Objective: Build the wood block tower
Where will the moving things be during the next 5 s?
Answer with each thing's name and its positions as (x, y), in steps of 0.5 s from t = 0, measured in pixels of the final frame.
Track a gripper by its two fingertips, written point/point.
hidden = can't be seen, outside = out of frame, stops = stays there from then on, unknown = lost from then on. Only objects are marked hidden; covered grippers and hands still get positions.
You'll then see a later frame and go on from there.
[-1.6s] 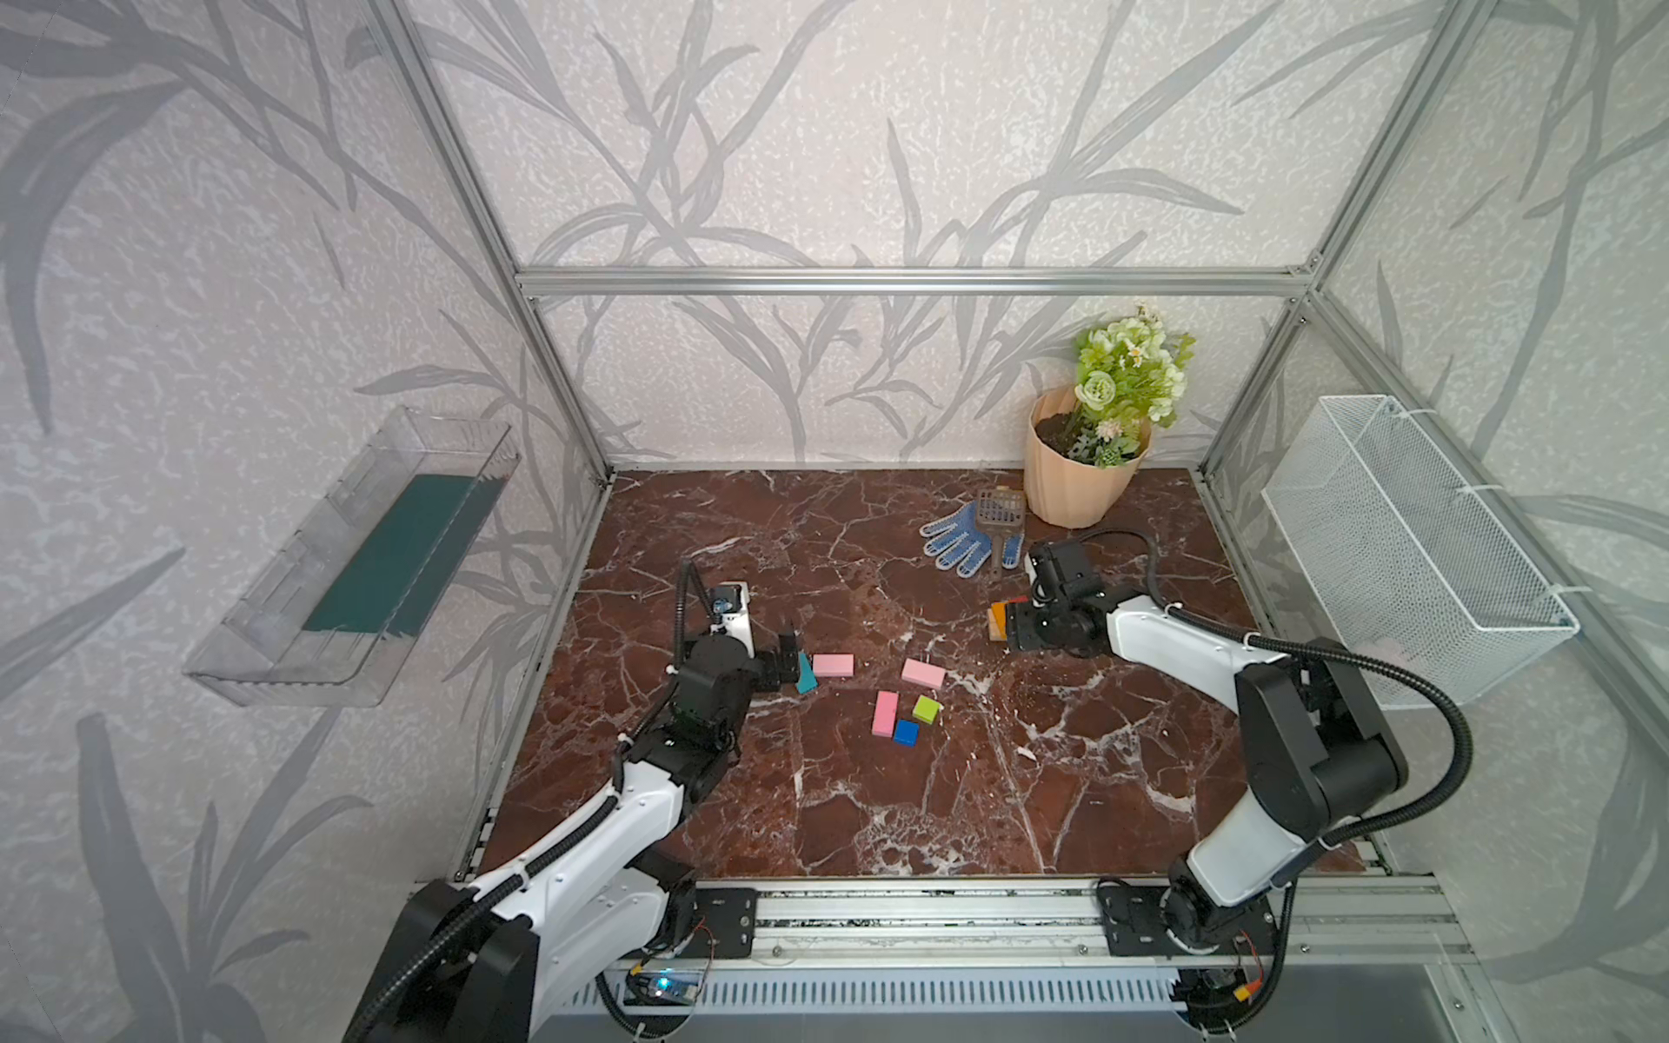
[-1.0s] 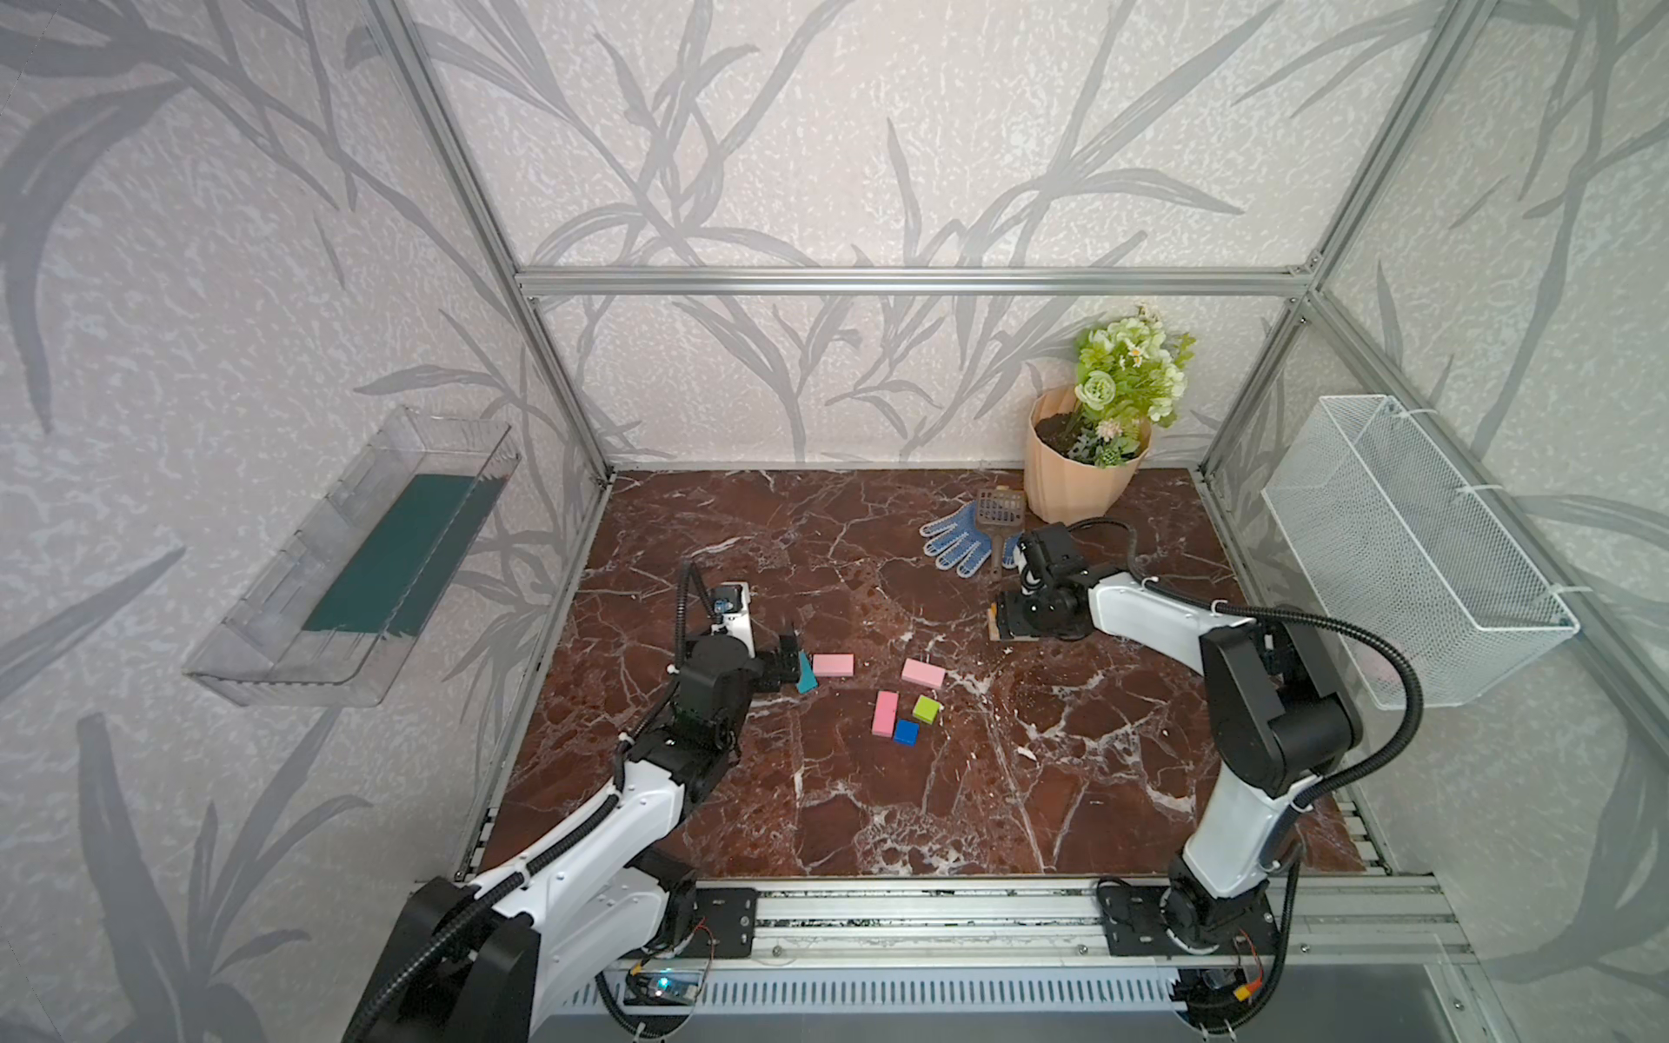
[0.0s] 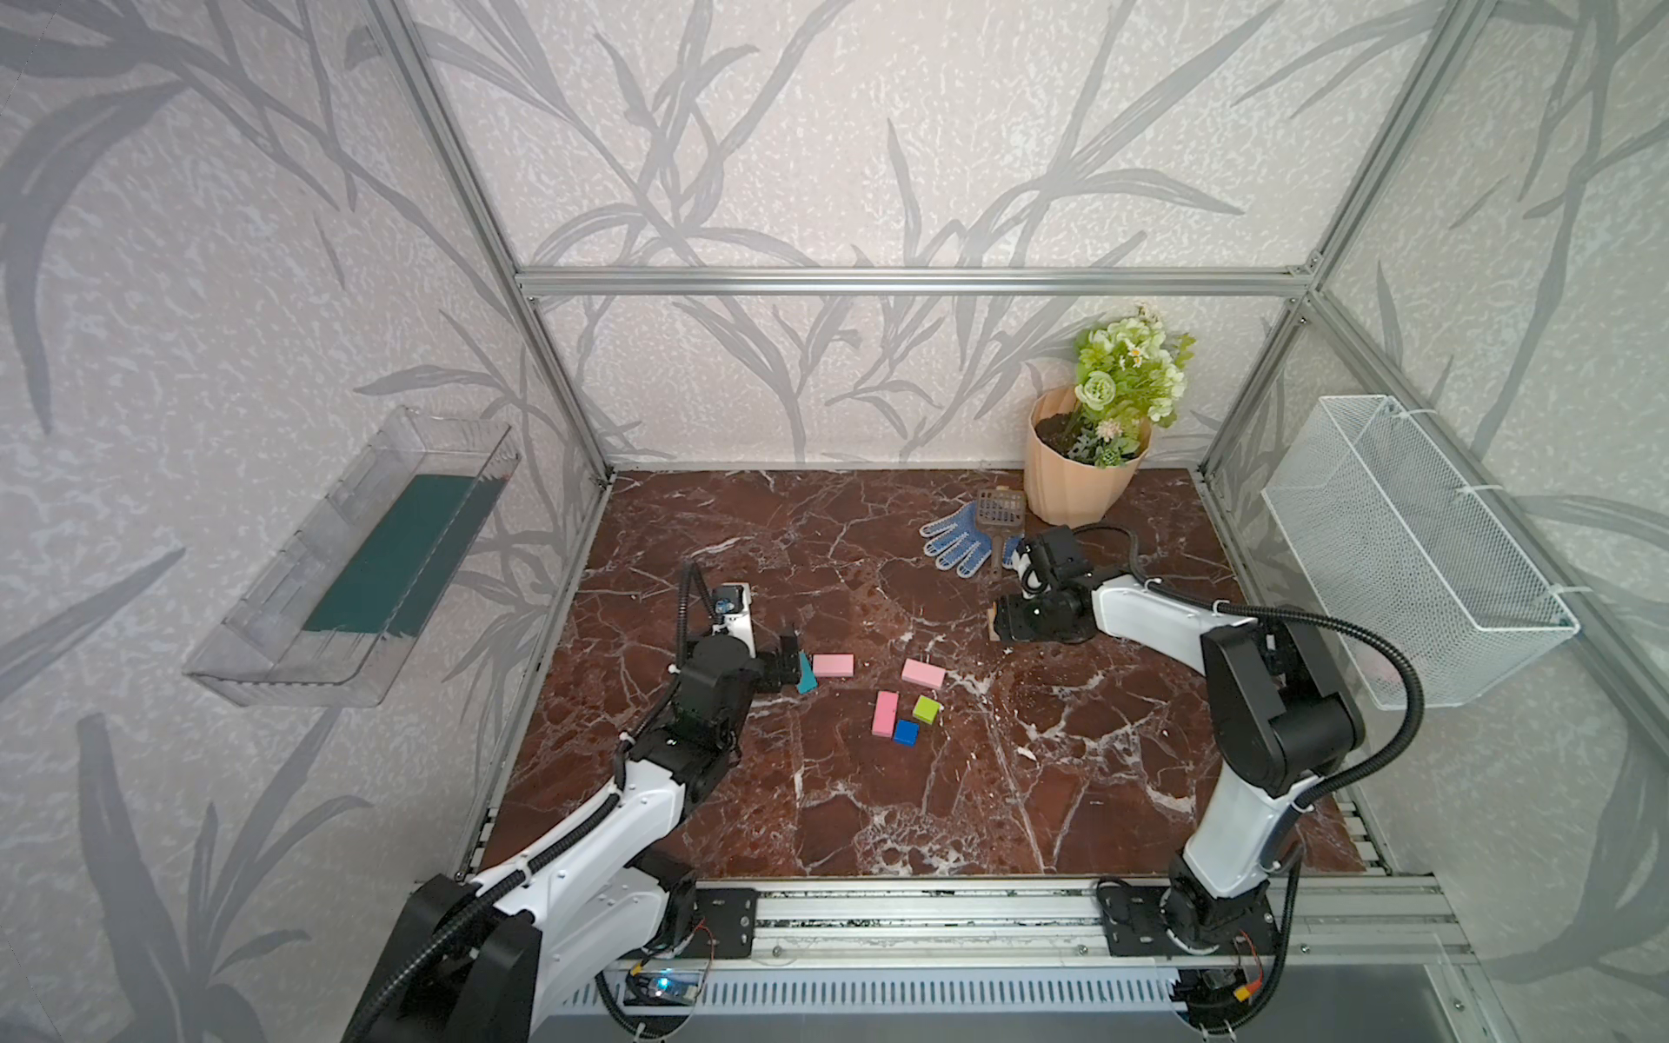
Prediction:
right gripper: (1001, 634)/(1001, 600) (1004, 635)/(1004, 601) (1006, 636)/(1006, 602) (1018, 618)/(1018, 588) (1037, 588)/(1037, 563) (1030, 586)/(1032, 564) (1025, 591)/(1028, 570) (1025, 594)/(1027, 573) (1023, 599)/(1025, 578) (1024, 606)/(1027, 587) (1042, 612)/(1044, 593)

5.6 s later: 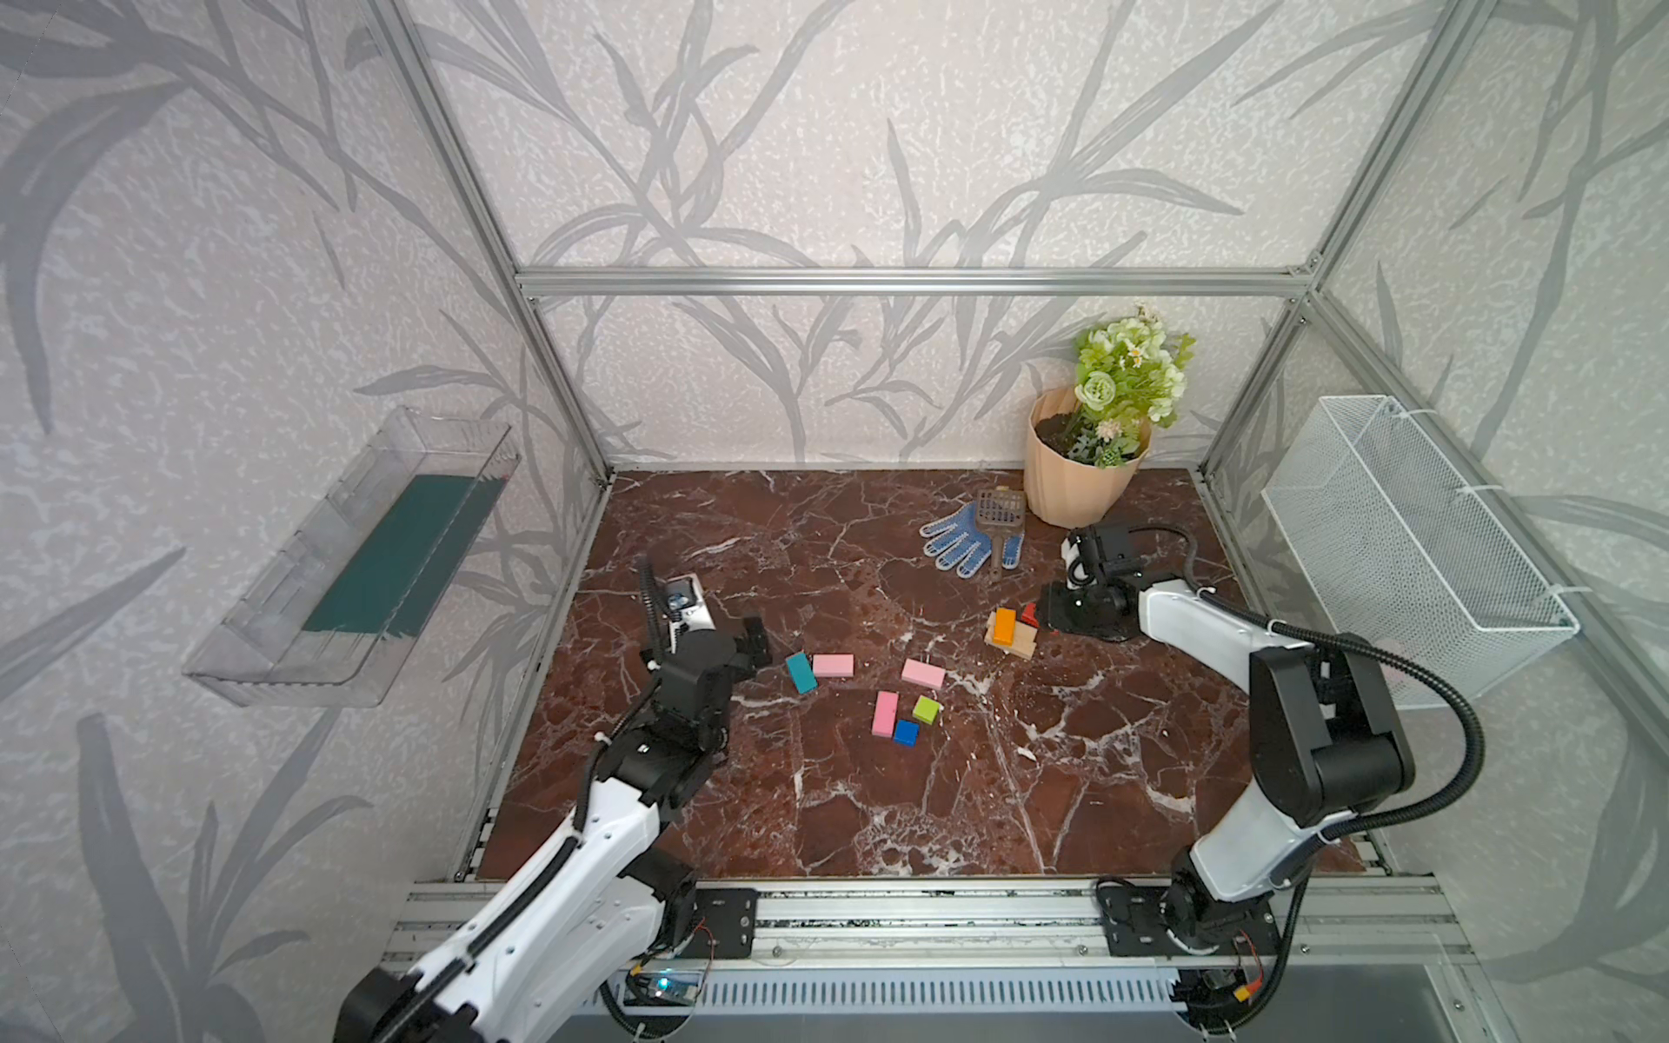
red block: (1038, 615) (1038, 615) (1047, 620) (1057, 621) (1059, 630) (1054, 649) (1042, 648) (1041, 647) (1045, 647) (1043, 644) (1017, 628)
left gripper: (761, 623)/(748, 618) (748, 618)/(735, 613) (833, 605)/(818, 598) (900, 611)/(889, 599) (940, 606)/(936, 593) (976, 609)/(975, 596) (987, 607)/(987, 594) (985, 605)/(985, 592) (966, 608)/(966, 595) stops
right gripper: (1043, 623)/(1048, 600) (1040, 626)/(1046, 602) (1040, 621)/(1048, 602) (1047, 623)/(1061, 611) (1049, 633)/(1068, 623) (1045, 652)/(1066, 644) (1032, 651)/(1053, 643) (1030, 649)/(1051, 641) (1032, 648)/(1054, 640) (1029, 644)/(1052, 636) (1009, 631)/(1030, 623)

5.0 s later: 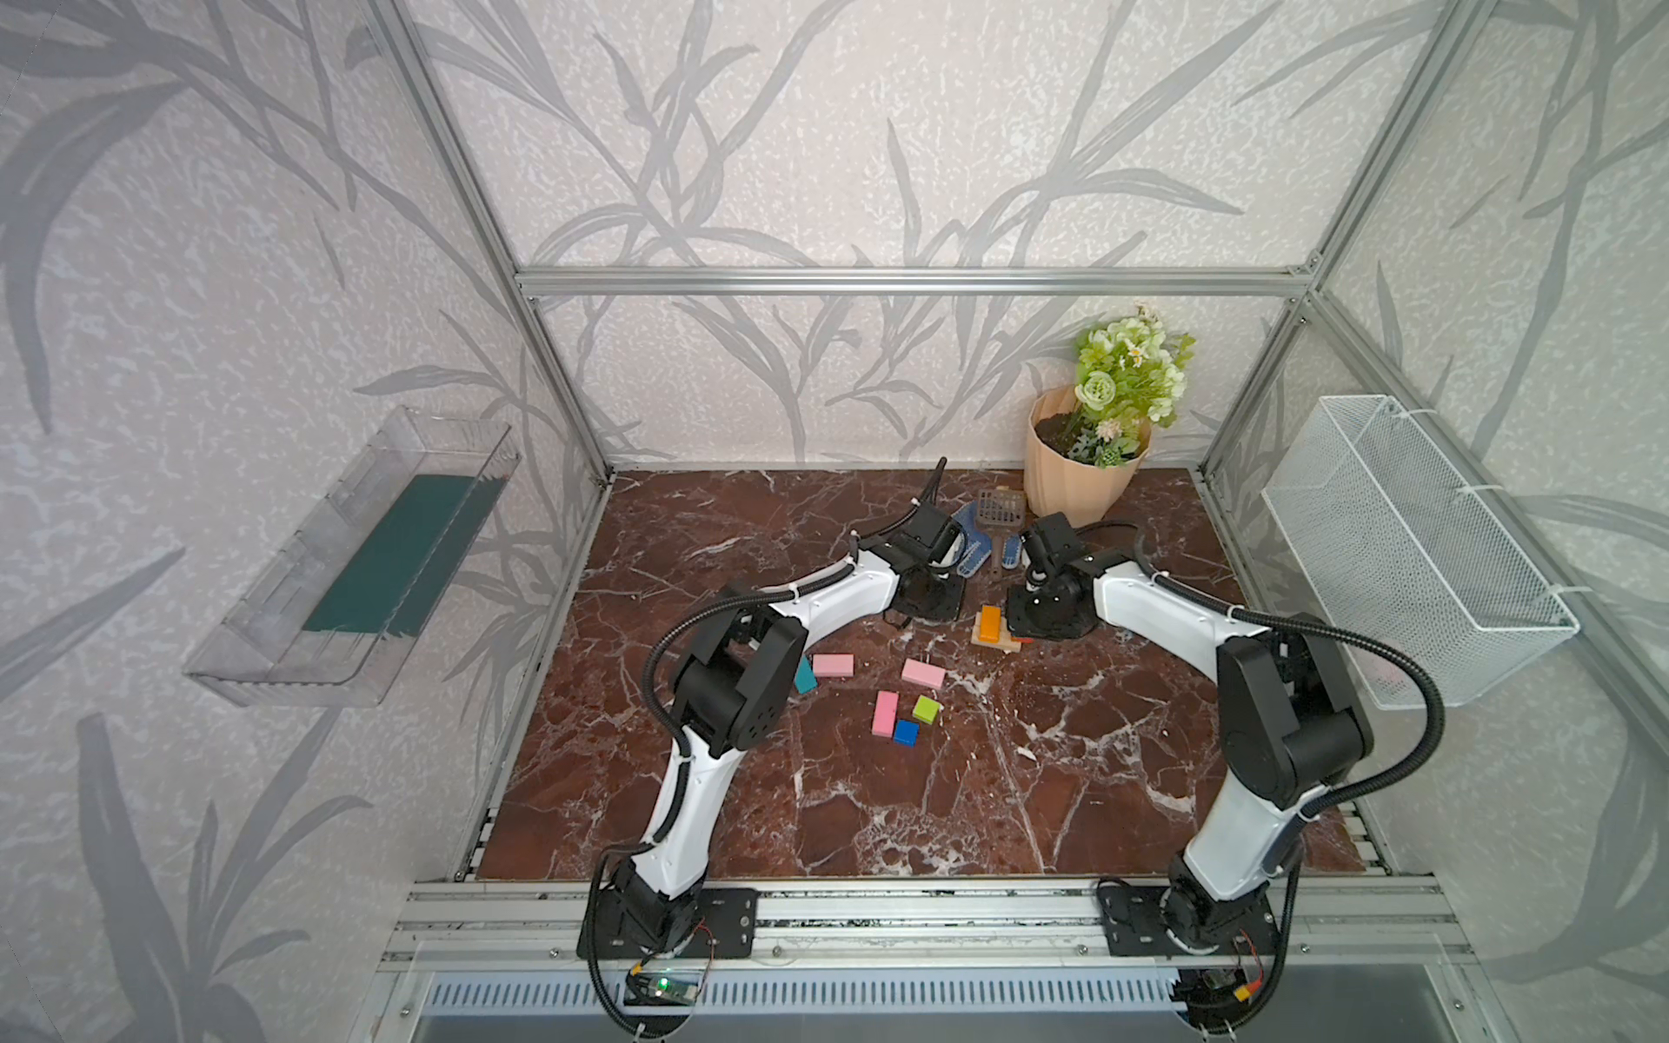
left gripper: (957, 613)/(957, 600) (961, 613)/(961, 600) (964, 614)/(965, 601) (971, 619)/(974, 606) stops

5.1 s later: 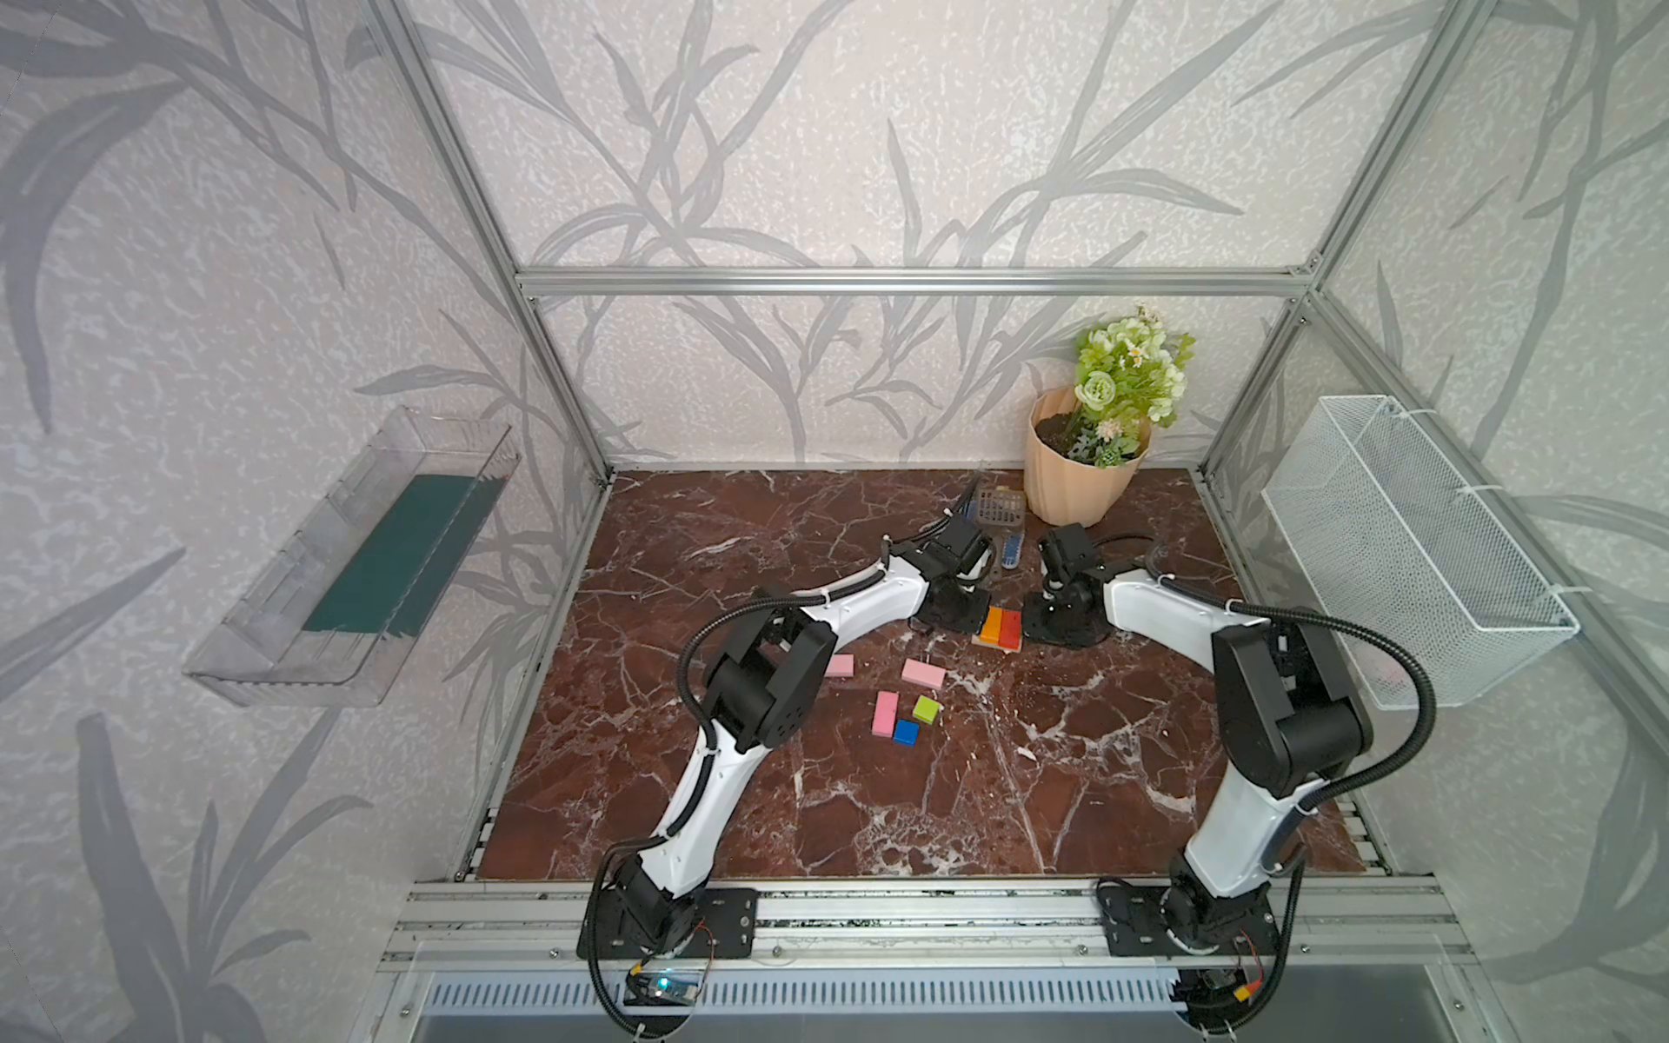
left gripper: (981, 626)/(983, 613) (926, 624)/(922, 611) (778, 648)/(765, 640) (741, 662)/(728, 657) stops
right gripper: (1022, 634)/(1025, 615) (1051, 625)/(1051, 605) (1000, 682)/(992, 650) (929, 705)/(919, 673) (921, 694)/(910, 660) (923, 690)/(912, 657) (932, 690)/(922, 658) (939, 689)/(930, 657) (926, 689)/(918, 656) (908, 681)/(900, 647) (900, 677)/(893, 644)

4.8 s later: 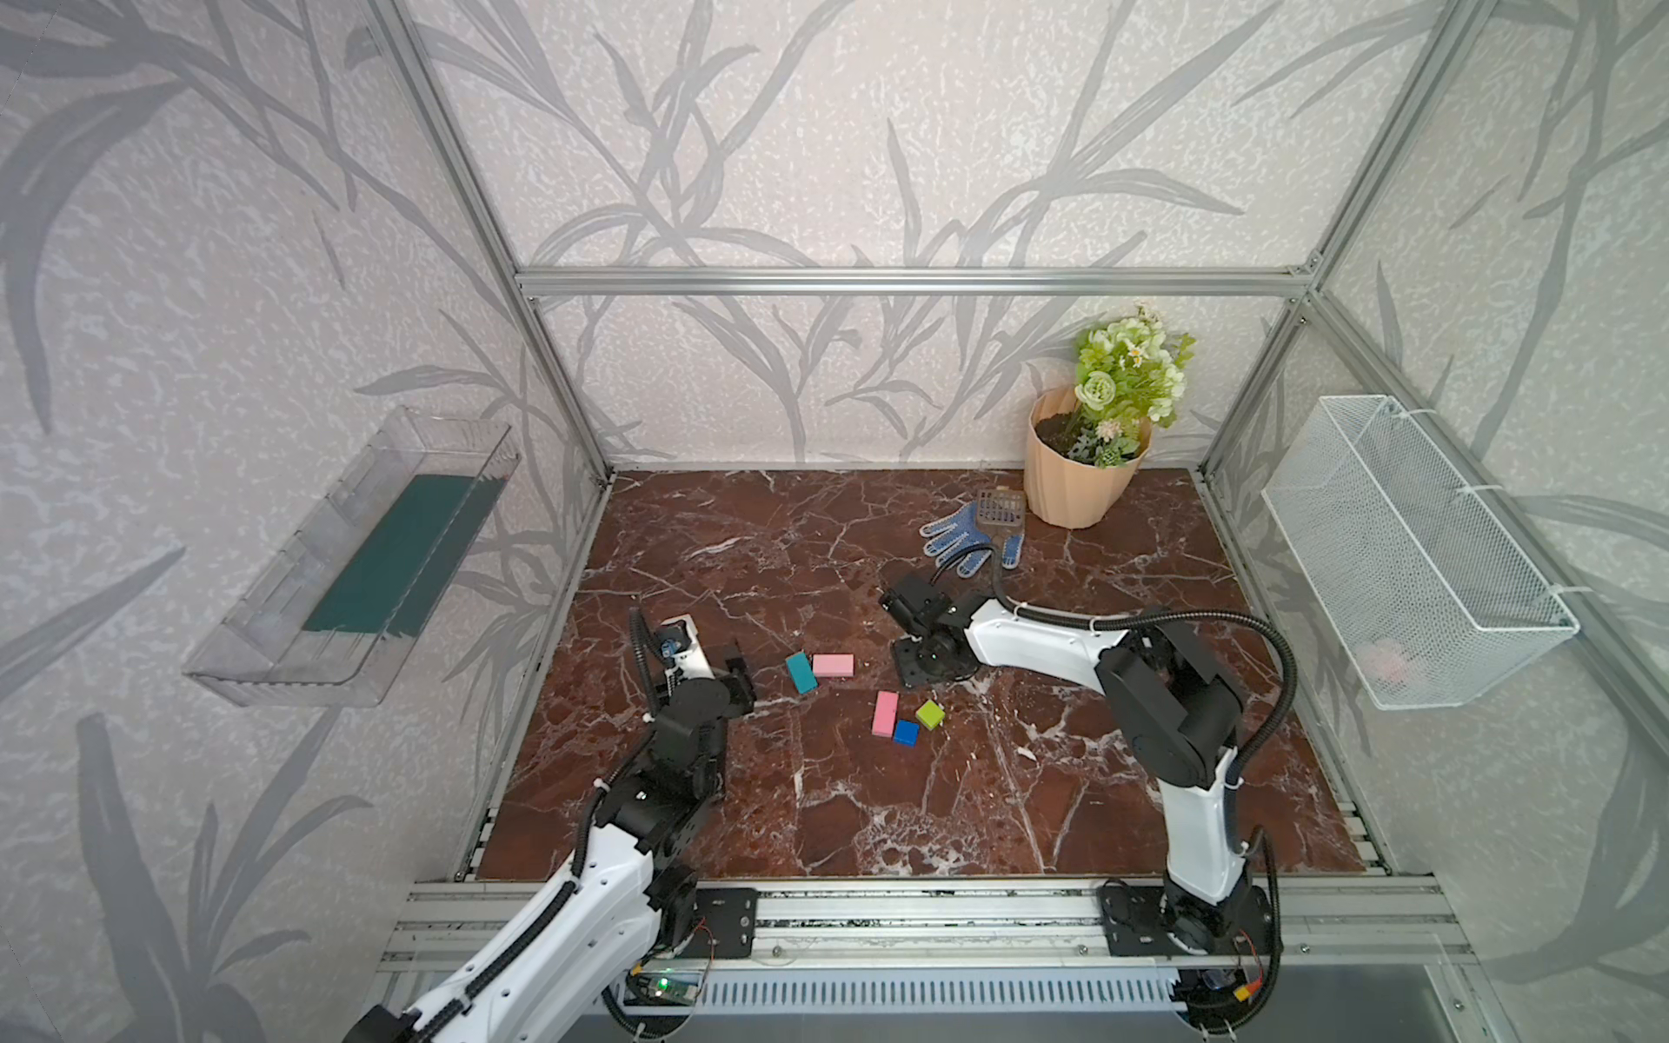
left gripper: (743, 662)/(730, 657) (745, 662)/(732, 657) (746, 662)/(733, 657) (746, 662)/(733, 657) (798, 652)/(790, 644) (900, 649)/(897, 639) (891, 661)/(888, 651) (883, 673)/(878, 663) stops
right gripper: (905, 678)/(897, 644) (892, 676)/(886, 644) (885, 675)/(880, 644) (907, 673)/(900, 641) (1007, 641)/(1004, 610) (1004, 613)/(1007, 584) (999, 613)/(1002, 586) stops

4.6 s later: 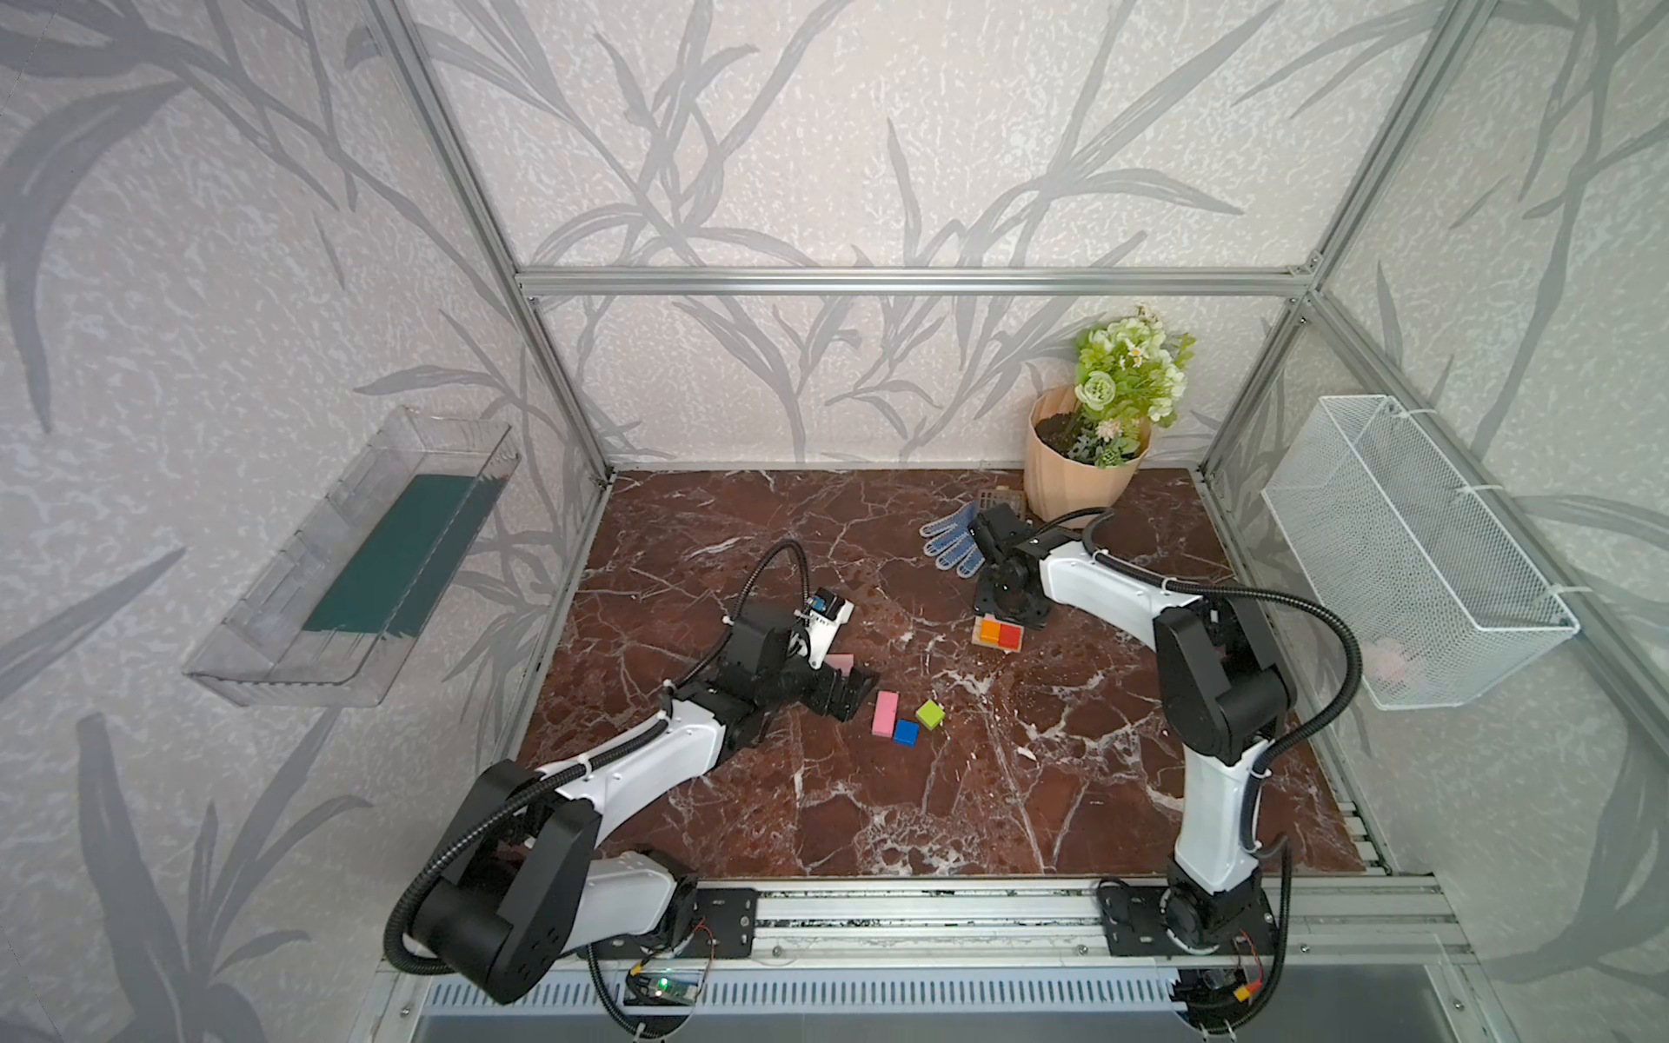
left gripper: (876, 683)/(871, 673) (876, 683)/(871, 673) (876, 683)/(871, 673) (876, 683)/(871, 673) (876, 683)/(871, 673) (875, 683)/(870, 672) (869, 680)/(863, 671) (863, 677)/(856, 669) (842, 670)/(834, 662) (788, 660)/(780, 649) (780, 654)/(772, 641)
right gripper: (991, 618)/(996, 595) (991, 618)/(996, 595) (991, 618)/(996, 595) (991, 619)/(996, 594) (991, 620)/(996, 593) (991, 621)/(996, 592) (991, 621)/(995, 591) (991, 621)/(994, 590) (983, 626)/(983, 595) (850, 675)/(848, 641) (821, 678)/(814, 647)

